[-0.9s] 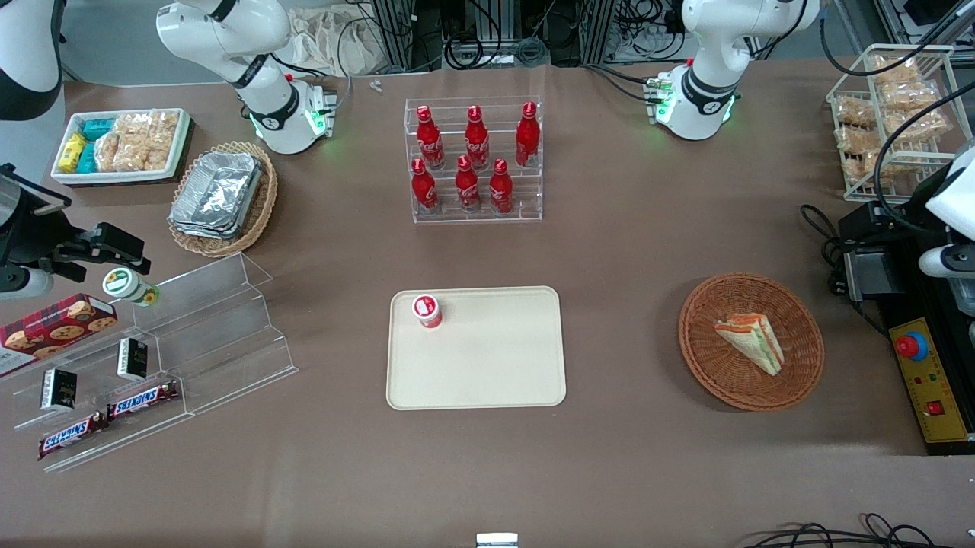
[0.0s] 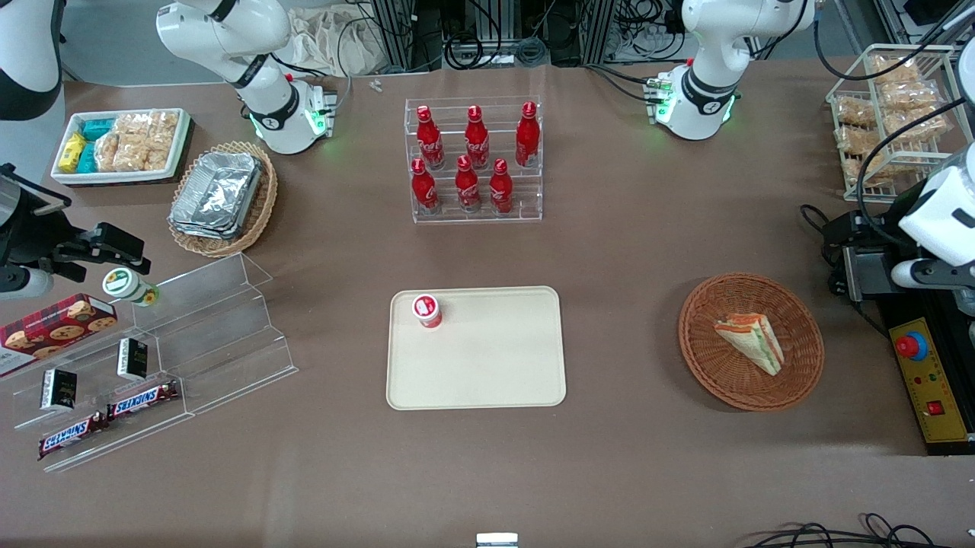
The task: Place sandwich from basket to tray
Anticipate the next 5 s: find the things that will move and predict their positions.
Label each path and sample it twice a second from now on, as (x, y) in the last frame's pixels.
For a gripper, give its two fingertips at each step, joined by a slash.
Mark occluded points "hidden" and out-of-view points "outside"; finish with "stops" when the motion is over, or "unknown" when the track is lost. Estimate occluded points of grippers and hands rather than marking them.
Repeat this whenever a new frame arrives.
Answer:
triangular sandwich: (753, 339) (753, 339) (753, 339) (753, 339) (753, 339) (745, 332) (714, 303) (683, 273) (626, 284) (557, 324) (530, 337)
gripper: (826, 251)/(892, 252) (808, 284)/(865, 283) (768, 322)/(812, 308) (755, 344)/(786, 318) (745, 352)/(773, 326) (757, 342)/(770, 330) (785, 302)/(796, 292) (721, 264)/(731, 259) (618, 277)/(629, 275) (541, 311)/(551, 311) (525, 330)/(533, 331)

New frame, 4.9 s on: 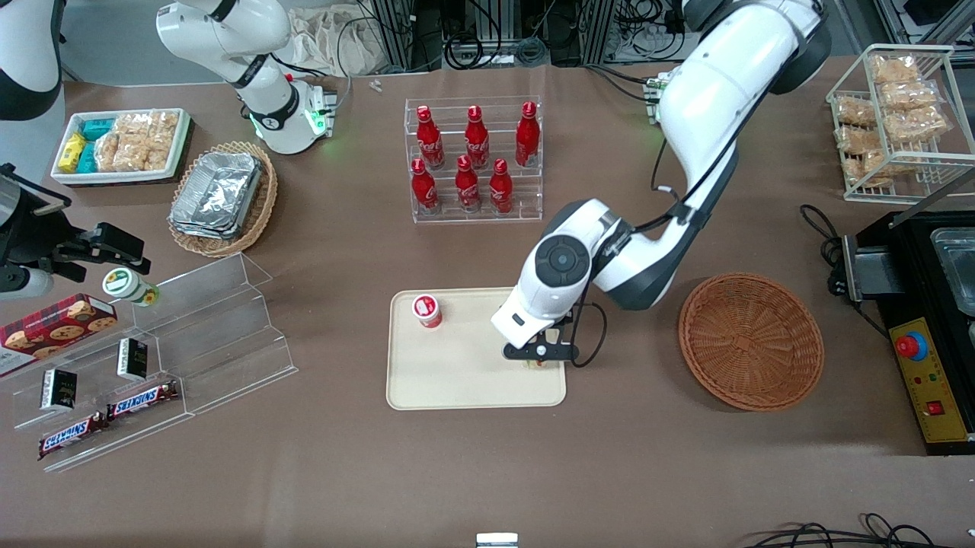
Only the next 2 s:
gripper: (525, 328)/(534, 328) (525, 334)/(533, 334) (530, 331)/(562, 330) (599, 303)/(651, 304) (732, 276)/(795, 278)

